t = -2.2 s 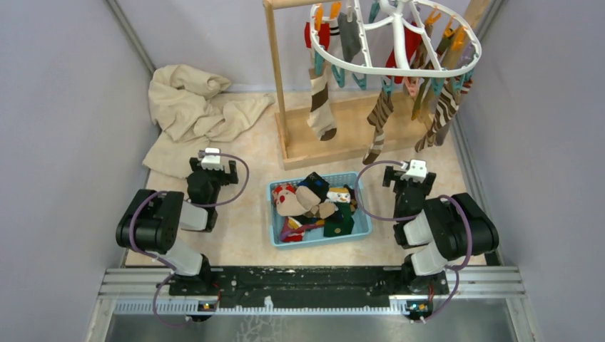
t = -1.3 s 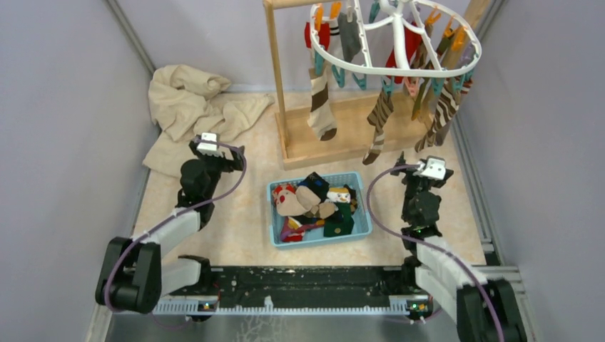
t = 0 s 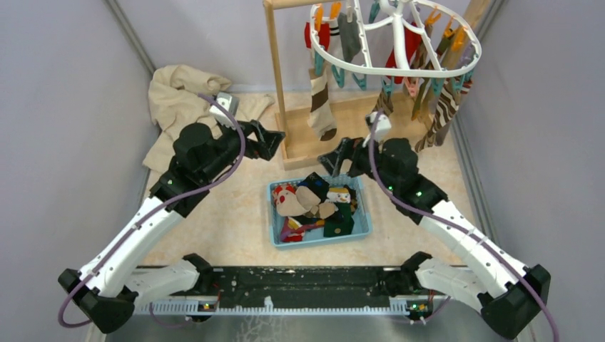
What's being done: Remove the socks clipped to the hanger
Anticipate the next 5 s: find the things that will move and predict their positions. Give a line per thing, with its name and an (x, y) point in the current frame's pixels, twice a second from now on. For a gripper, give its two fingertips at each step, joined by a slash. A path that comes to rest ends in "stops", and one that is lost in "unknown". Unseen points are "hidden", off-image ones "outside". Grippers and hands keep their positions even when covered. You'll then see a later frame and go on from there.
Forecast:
brown striped sock: (378, 126) (378, 126) (378, 126) (378, 126) (378, 126) (378, 126) (377, 128) (377, 128) (376, 128) (373, 130) (367, 134)
robot's left gripper: (259, 125)/(284, 133) (261, 133)/(286, 136) (277, 137)/(300, 141) (291, 124)/(315, 134) (344, 123)/(369, 136) (354, 109)/(382, 119) (365, 101)/(394, 110) (367, 94)/(396, 102) (365, 94)/(394, 101) (365, 93)/(394, 101) (369, 90)/(398, 96)
robot's right gripper: (320, 156)/(344, 151) (326, 161)/(352, 157) (361, 155)/(386, 155) (370, 159)/(395, 160) (383, 153)/(407, 157) (383, 150)/(405, 155) (381, 133)/(403, 139) (369, 125)/(390, 129) (374, 124)/(385, 127) (376, 127)/(377, 127) (367, 134)/(368, 134)

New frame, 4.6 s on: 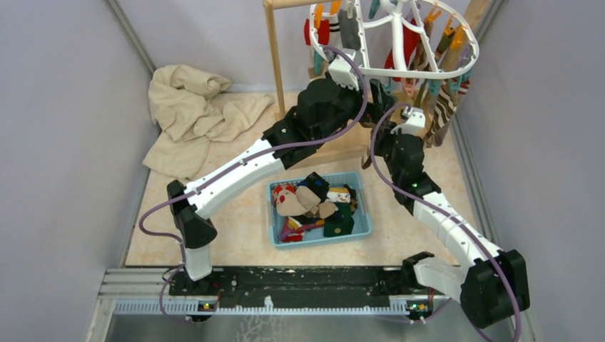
brown striped sock: (372, 130) (365, 135) (361, 137) (360, 137) (357, 140) (353, 143) stops
dark brown and cream striped sock: (440, 117) (437, 118) (435, 119) (434, 119) (433, 120) (430, 120) stops
robot's left gripper: (366, 91)/(396, 98) (368, 91)/(398, 97) (359, 83)/(391, 87) (356, 79)/(389, 81) (352, 86)/(384, 88) (350, 85)/(382, 86) (353, 84)/(374, 84) (360, 83)/(368, 83) (349, 81)/(374, 84) stops
robot's right gripper: (374, 130)/(375, 130) (362, 136)/(363, 136) (355, 139)/(355, 139) (355, 141)/(356, 141) (354, 140)/(354, 140) (345, 143)/(345, 143) (347, 143)/(347, 143) (347, 143)/(347, 143) (349, 147)/(349, 147) stops

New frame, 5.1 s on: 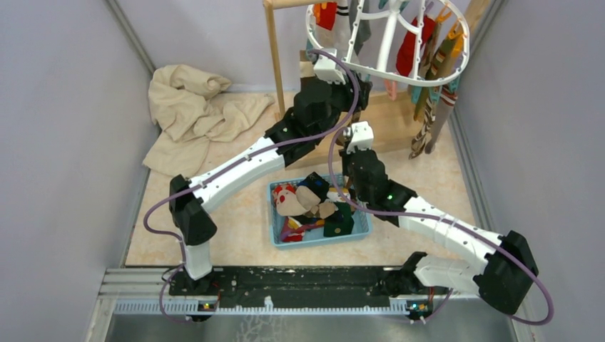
brown striped sock: (349, 142) (348, 142) (349, 142) (346, 142) (345, 142) (344, 142) (342, 159) (343, 179) (333, 197) (313, 197) (293, 190)
dark brown and cream striped sock: (425, 123) (420, 123) (421, 123) (424, 124) (422, 119) (416, 123) (412, 125) (420, 121) (432, 122) (433, 119) (438, 123)
blue basket of socks: (318, 209) (318, 209) (318, 209) (318, 209) (318, 209) (318, 209) (318, 209) (318, 209) (313, 208) (295, 204) (277, 194)
robot's left gripper: (352, 81)/(369, 82) (358, 78)/(367, 79) (351, 74)/(371, 76) (353, 76)/(376, 77) (349, 78)/(374, 78) (354, 77)/(369, 77) (357, 73)/(364, 73) (343, 81)/(363, 82) (318, 105)/(342, 108) (290, 130)/(314, 133) (274, 129)/(299, 130)
robot's right gripper: (347, 149)/(347, 149) (346, 150)/(347, 150) (349, 154)/(349, 154) (344, 152)/(344, 152) (344, 151)/(344, 151) (344, 151)/(344, 151) (345, 153)/(345, 153) (345, 164)/(346, 164) (327, 196)/(339, 192) (300, 203)/(316, 197) (272, 188)/(288, 183)

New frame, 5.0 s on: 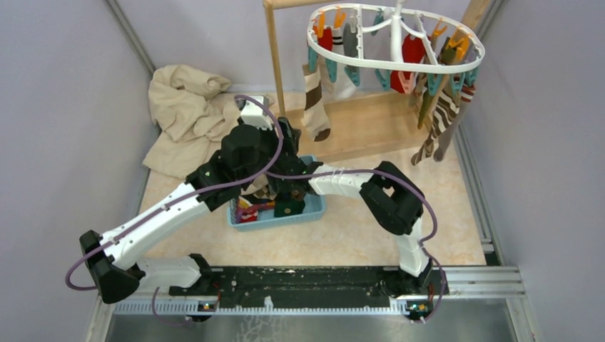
brown striped sock: (291, 189) (301, 170) (306, 157) (314, 173) (315, 206) (326, 213) (327, 211) (325, 214) (326, 212) (326, 209) (326, 206)
dark brown and cream striped sock: (439, 124) (434, 113) (428, 118) (425, 111) (423, 118) (422, 116) (424, 117) (425, 113) stops
blue basket of socks: (275, 193) (277, 184) (281, 166) (292, 174) (291, 201) (296, 209) stops
wooden stand: (359, 111) (359, 105) (361, 97) stops
robot's left gripper: (274, 129)/(299, 130) (273, 129)/(298, 130) (271, 131)/(295, 131) (268, 133)/(293, 133) (268, 133)/(293, 134) (268, 132)/(293, 133) (268, 147)/(291, 147) (248, 147)/(273, 145) (251, 140)/(277, 139) (252, 137)/(278, 137) (261, 140)/(290, 142)
robot's right gripper: (272, 187)/(287, 182) (284, 168)/(299, 165) (287, 148)/(301, 146) (305, 167)/(320, 164) (304, 205)/(320, 199) (302, 198)/(326, 189) (304, 193)/(314, 189) (279, 208)/(286, 204) (278, 198)/(296, 187) (302, 186)/(324, 177) (338, 165)/(362, 164)

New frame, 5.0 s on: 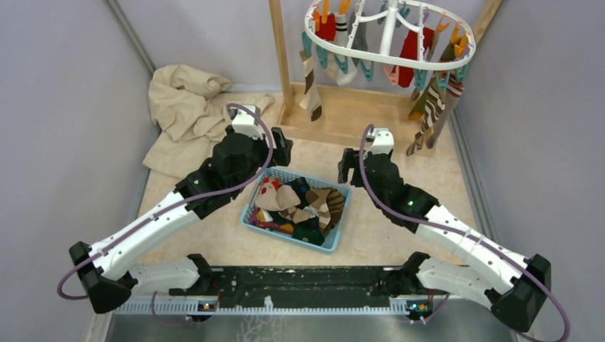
robot's left gripper: (262, 140)/(291, 142) (270, 133)/(299, 136) (273, 133)/(302, 137) (273, 133)/(302, 137) (275, 139)/(303, 143) (266, 146)/(294, 149) (261, 153)/(289, 156) (260, 155)/(288, 157) (268, 149)/(296, 152) (280, 150)/(307, 155) (279, 145)/(305, 149)
robot's right gripper: (340, 163)/(364, 162) (378, 145)/(402, 151) (416, 135)/(438, 148) (414, 138)/(434, 151) (407, 137)/(431, 151) (401, 145)/(427, 158) (390, 151)/(417, 162) (386, 155)/(412, 164) (389, 152)/(413, 162) (403, 136)/(427, 147) (408, 130)/(429, 140)

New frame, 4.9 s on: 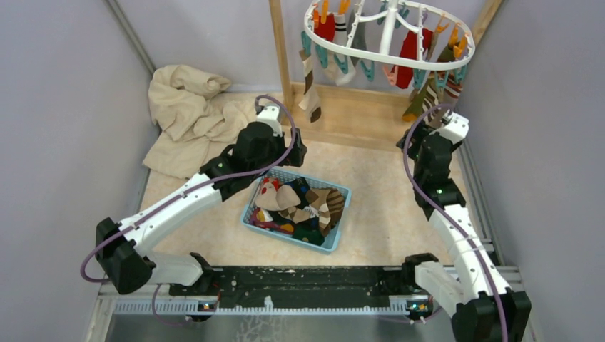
dark brown and cream striped sock: (429, 114) (428, 114) (420, 115) (383, 116) (347, 118) (344, 124) (345, 129) (343, 131) stops
robot's left gripper: (279, 145)/(305, 149) (278, 143)/(305, 147) (281, 141)/(308, 145) (288, 113)/(316, 118) (287, 101)/(315, 106) (290, 87)/(319, 94) (301, 79)/(328, 87) (319, 84)/(345, 93) (328, 86)/(354, 98) (342, 89)/(363, 104) (349, 84)/(368, 99)
robot's right gripper: (409, 130)/(432, 142) (412, 132)/(417, 134) (406, 135)/(407, 135) (362, 149)/(363, 149) (334, 144)/(335, 144) (336, 141)/(337, 141) (338, 142)/(339, 142) (334, 145)/(335, 145) stops

